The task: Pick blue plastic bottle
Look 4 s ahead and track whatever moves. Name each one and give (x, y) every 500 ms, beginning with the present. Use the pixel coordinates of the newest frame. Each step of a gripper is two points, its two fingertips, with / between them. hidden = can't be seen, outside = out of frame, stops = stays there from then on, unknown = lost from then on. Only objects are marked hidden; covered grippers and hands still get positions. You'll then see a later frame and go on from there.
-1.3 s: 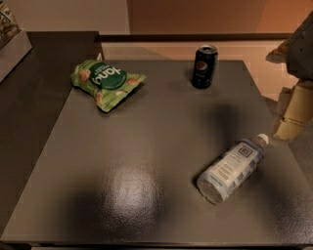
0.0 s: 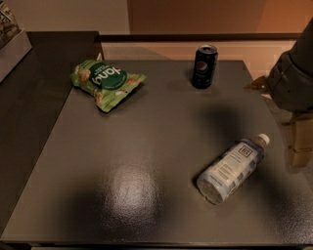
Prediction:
plastic bottle with blue and white label: (232, 170) (232, 170) (232, 170) (232, 171) (233, 173) (233, 170) (231, 155) (228, 140) (223, 121)
robot gripper: (246, 87)/(291, 171) (232, 111)/(295, 188) (222, 126)/(292, 202) (217, 138)/(282, 207) (219, 151)/(263, 197) (220, 154)/(250, 186) (218, 140)/(247, 174) (215, 124)/(245, 160) (210, 102)/(243, 142)

